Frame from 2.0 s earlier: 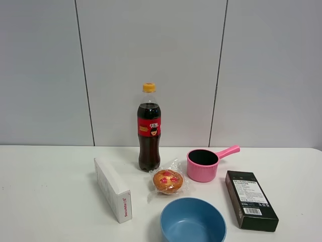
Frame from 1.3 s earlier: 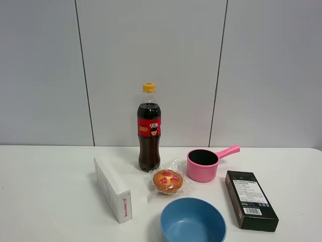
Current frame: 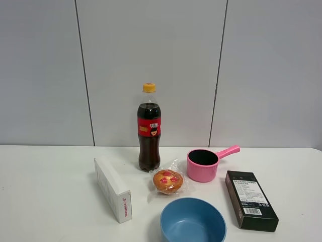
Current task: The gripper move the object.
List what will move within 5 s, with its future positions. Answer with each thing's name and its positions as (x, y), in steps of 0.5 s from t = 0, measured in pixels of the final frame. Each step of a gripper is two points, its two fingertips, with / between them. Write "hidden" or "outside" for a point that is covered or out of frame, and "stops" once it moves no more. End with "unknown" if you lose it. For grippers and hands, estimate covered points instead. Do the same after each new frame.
black robot gripper: outside outside (30, 112)/(66, 105) (91, 120)/(128, 119) (130, 119)/(169, 126) (150, 125)/(192, 132) (145, 144)/(184, 152) (145, 162)/(181, 172) (147, 169)/(181, 181) (149, 175)/(181, 187) (150, 172)/(182, 185)

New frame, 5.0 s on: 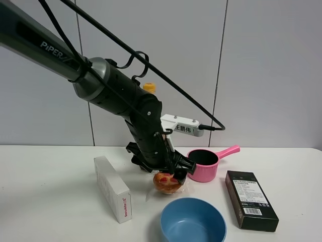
plastic-wrapped fruit tart: (168, 181) (168, 181) (168, 181) (167, 180) (166, 176) (167, 166) (138, 126) (71, 111) (52, 132) (57, 160) (59, 181)
black robot gripper: (150, 172)/(182, 185) (150, 177)/(181, 191) (152, 181)/(181, 194) (154, 182)/(178, 193) (154, 178)/(176, 188) (154, 166)/(178, 178) (122, 127)/(148, 142) (51, 113)/(84, 126) (32, 135)/(66, 144) (38, 164)/(71, 170) (42, 186)/(71, 190)

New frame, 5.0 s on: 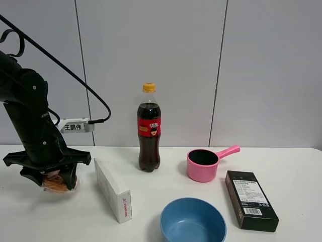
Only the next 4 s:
plastic-wrapped fruit tart: (59, 181) (61, 186) (65, 190) (71, 192) stops
black robot gripper: (41, 186)/(71, 190) (42, 192)/(74, 195) (43, 191)/(77, 194) (44, 190)/(78, 191) outside outside outside outside outside

